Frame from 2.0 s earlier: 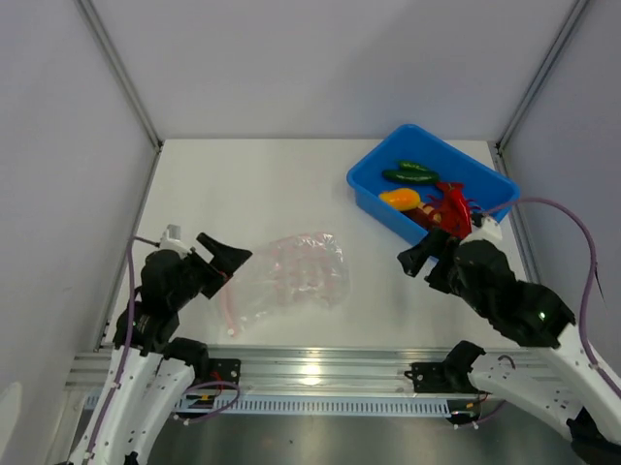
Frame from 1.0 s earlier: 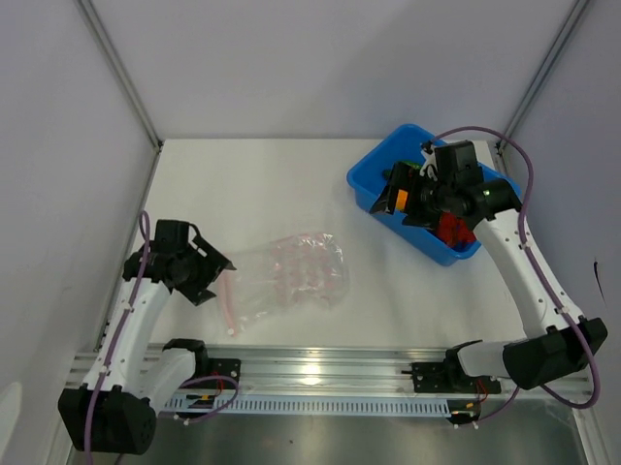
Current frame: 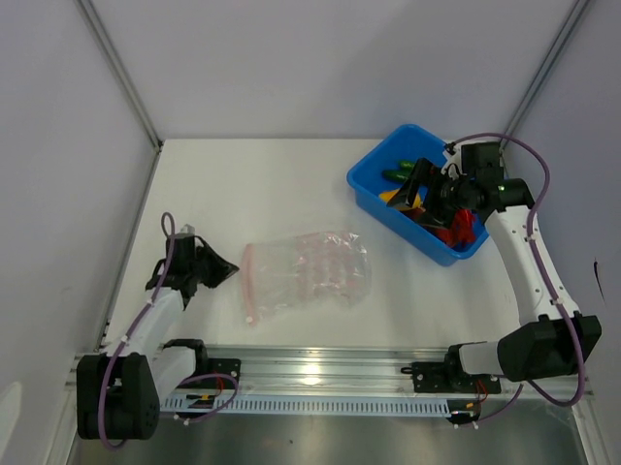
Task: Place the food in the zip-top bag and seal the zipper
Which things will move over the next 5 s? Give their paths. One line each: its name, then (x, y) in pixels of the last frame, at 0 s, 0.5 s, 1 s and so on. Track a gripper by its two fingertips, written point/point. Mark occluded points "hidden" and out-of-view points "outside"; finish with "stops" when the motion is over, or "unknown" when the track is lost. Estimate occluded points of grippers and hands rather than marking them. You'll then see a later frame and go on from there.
clear zip-top bag: (305, 273) (310, 273) (313, 272) (335, 267) (352, 261) (356, 256) (343, 251) (330, 234) (309, 203) (311, 206) (317, 209)
robot's left gripper: (236, 268)/(236, 268) (236, 224)/(240, 221) (250, 280)/(260, 268) (270, 265)/(276, 256) (300, 252)/(302, 249) (310, 219)/(310, 219) (297, 223)/(297, 223) (300, 210)/(300, 210) (303, 190)/(303, 190) (312, 204)/(312, 204) (312, 205)/(312, 205)
robot's right gripper: (388, 204)/(414, 219) (342, 206)/(372, 210) (326, 228)/(357, 227) (326, 227)/(357, 226) (327, 228)/(358, 227) (327, 237)/(358, 232) (315, 222)/(348, 212) (326, 180)/(360, 186) (313, 178)/(346, 185) (307, 165)/(340, 172) (311, 168)/(340, 172)

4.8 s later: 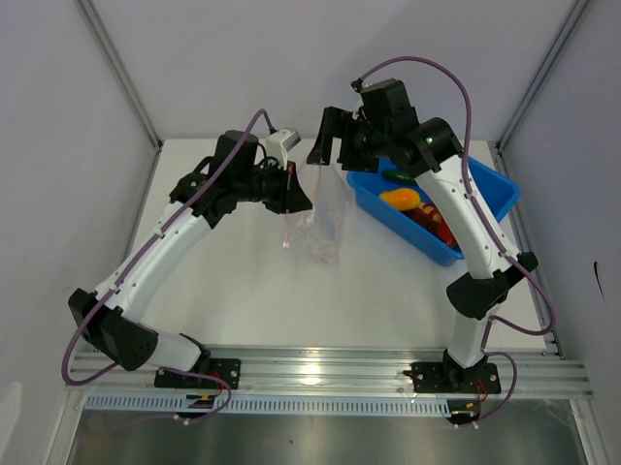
clear zip-top bag: (316, 207) (317, 211) (319, 213) (315, 211) (312, 209) (304, 205) (290, 201) (289, 196) (291, 196) stops
robot's left gripper: (312, 205)/(312, 205) (312, 205)/(312, 205) (301, 198)/(320, 204) (279, 189)/(303, 192) (301, 192)/(301, 192) (280, 184)/(280, 184) (272, 186)/(272, 186) (278, 181)/(278, 181) (282, 181)/(282, 181) (283, 181)/(283, 181) (284, 187)/(284, 187)
robot's right gripper: (308, 160)/(341, 166) (313, 177)/(339, 179) (325, 189)/(325, 189) (324, 191)/(324, 191) (323, 189)/(323, 189) (334, 187)/(339, 187) (356, 164)/(384, 173) (429, 188)/(456, 203) (451, 219)/(473, 238) (448, 228)/(467, 247) (447, 227)/(462, 247)

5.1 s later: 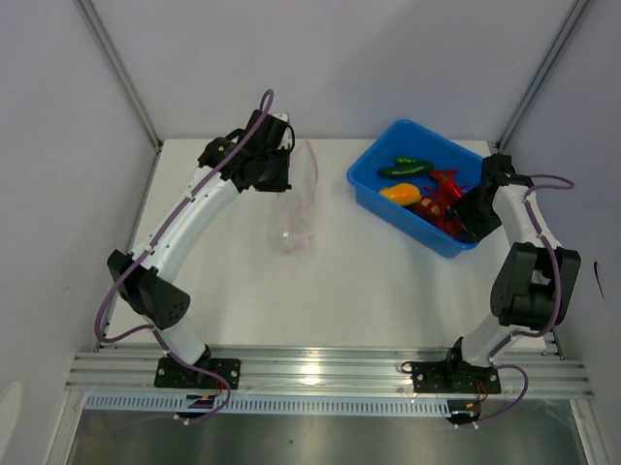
clear zip-top bag: (293, 199) (293, 199) (293, 200) (293, 206) (286, 212) stops
red toy lobster: (446, 202) (411, 173) (411, 174) (411, 175) (412, 175) (412, 171) (411, 169) (412, 172) (436, 163) (430, 180) (442, 161)
yellow toy pepper: (400, 194) (381, 177) (376, 178) (374, 178) (378, 178) (382, 178) (380, 179) (382, 182) (390, 192) stops
green toy cucumber: (404, 171) (378, 166) (375, 163) (375, 162) (377, 166) (375, 168) (374, 169) (374, 170) (379, 171) stops
red chili pepper: (456, 197) (412, 162) (407, 167) (406, 169) (417, 165) (420, 159) (419, 157) (421, 161) (438, 150) (409, 173) (410, 175)
robot's left gripper: (284, 187)/(284, 187) (284, 188)/(284, 188) (285, 191)/(285, 191) (288, 198)/(288, 198) (286, 206)/(286, 206) (286, 206)/(286, 206) (288, 206)/(288, 206) stops
robot's right gripper: (446, 223)/(461, 241) (415, 192)/(417, 196) (427, 190)/(427, 190) (438, 175)/(456, 195) (423, 188)/(435, 203) (419, 193)/(422, 197) (420, 184)/(422, 190) (424, 183)/(424, 191) (444, 175)/(449, 181) (440, 186)/(447, 190) (458, 165)/(466, 168)

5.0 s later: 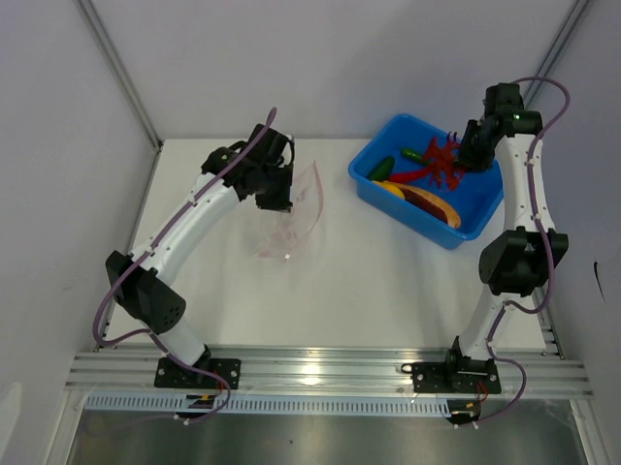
clear zip-top bag: (285, 215) (282, 214) (280, 214) (268, 207) (245, 202) (245, 204) (244, 206) (242, 208) (240, 211) (246, 214) (254, 214)
red toy lobster: (443, 161) (429, 160) (414, 159) (390, 171) (346, 208) (335, 232) (332, 225) (332, 207) (329, 192) (323, 200) (317, 200)
red chili pepper: (409, 175) (410, 175) (411, 175) (415, 175) hidden hidden hidden hidden (429, 174) stops
robot's left gripper: (289, 209)/(289, 209) (290, 212)/(290, 212) (289, 211)/(289, 211) (271, 198)/(271, 198) (249, 191)/(249, 191) (251, 193)/(251, 193) (250, 201)/(250, 201) (254, 206)/(254, 206) (256, 203)/(256, 203) (267, 206)/(267, 206) (280, 208)/(280, 208)
robot's right gripper: (455, 167)/(463, 170) (452, 163)/(460, 167) (439, 165)/(445, 169) (405, 176)/(410, 181) (370, 210)/(375, 213) (347, 238)/(353, 239) (355, 221)/(362, 223) (357, 201)/(364, 203) (357, 194)/(363, 196) (344, 203)/(351, 205) (335, 196)/(342, 199)

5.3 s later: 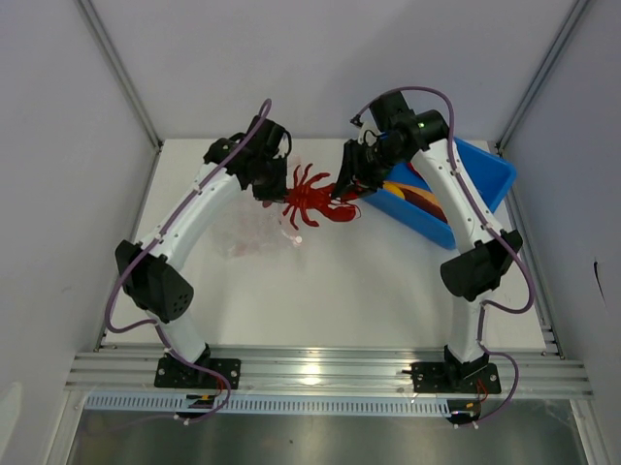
clear zip-top bag: (260, 213) (262, 212) (264, 212) (266, 211) (276, 212) (287, 213) (302, 213) (305, 225) (304, 225) (300, 223) (289, 221)
red toy lobster: (311, 198) (312, 197) (312, 198) (312, 199) (311, 200) (310, 202) (312, 208) (304, 232) (299, 236) (293, 234) (281, 231)
robot's left gripper: (284, 201)/(284, 201) (281, 204)/(281, 204) (284, 203)/(284, 203) (294, 203)/(294, 203) (302, 206)/(302, 206) (311, 205)/(311, 205) (321, 204)/(321, 204) (327, 204)/(327, 204) (320, 199)/(320, 199) (318, 202)/(318, 202) (305, 205)/(305, 205)
robot's right gripper: (333, 198)/(340, 200) (344, 189)/(351, 192) (338, 193)/(345, 195) (331, 198)/(339, 201) (329, 198)/(336, 200) (326, 199)/(333, 201) (325, 201)/(335, 204) (317, 191)/(349, 201) (381, 147)/(410, 166) (408, 153)/(434, 165) (398, 186)/(423, 197)

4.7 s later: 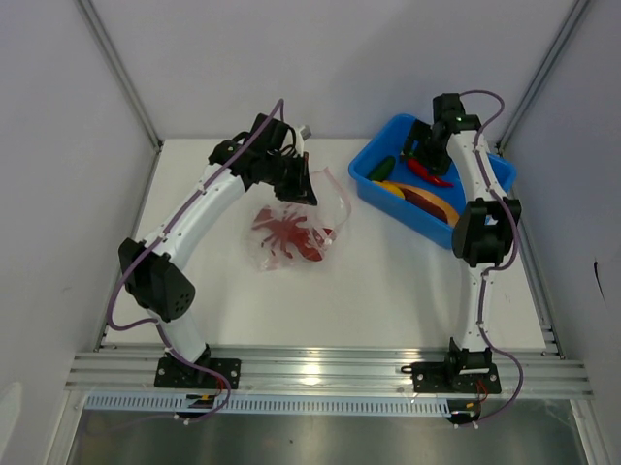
clear zip-top bag: (298, 223) (283, 220) (279, 221) (278, 221) (278, 223) (277, 226) (275, 229) (275, 230) (276, 227) stops
blue plastic bin: (431, 180) (430, 182) (429, 183) (426, 178) (424, 175) (424, 175) (423, 175) (422, 174) stops
red toy lobster: (290, 233) (275, 230) (270, 229) (268, 229) (268, 230) (268, 232) (267, 235) (267, 236) (267, 233) stops
brown and orange meat slab: (425, 204) (422, 204) (421, 205) (421, 200) (421, 196) (421, 195) (420, 194) (415, 189) (403, 176) (400, 171) (403, 145)
green toy cucumber: (379, 171) (378, 172) (377, 175) (374, 171) (373, 167) (372, 167) (371, 167) (370, 165) stops
red chili pepper: (429, 174) (426, 175) (423, 175) (420, 171) stops
robot's left gripper: (315, 202)/(315, 202) (298, 209)/(298, 209) (295, 212)/(295, 212) (293, 212)/(293, 212) (294, 216)/(294, 216) (292, 215)/(292, 215) (294, 229)/(294, 229) (291, 226)/(291, 226) (292, 221)/(292, 221) (292, 215)/(292, 215) (291, 215)/(291, 215)
robot's right gripper: (402, 162)/(427, 174) (398, 190)/(425, 200) (413, 208)/(443, 214) (429, 198)/(458, 204) (424, 192)/(453, 199) (427, 193)/(457, 198) (429, 194)/(457, 201) (431, 199)/(431, 199) (424, 183)/(424, 183) (420, 175)/(420, 175) (425, 154)/(425, 154)

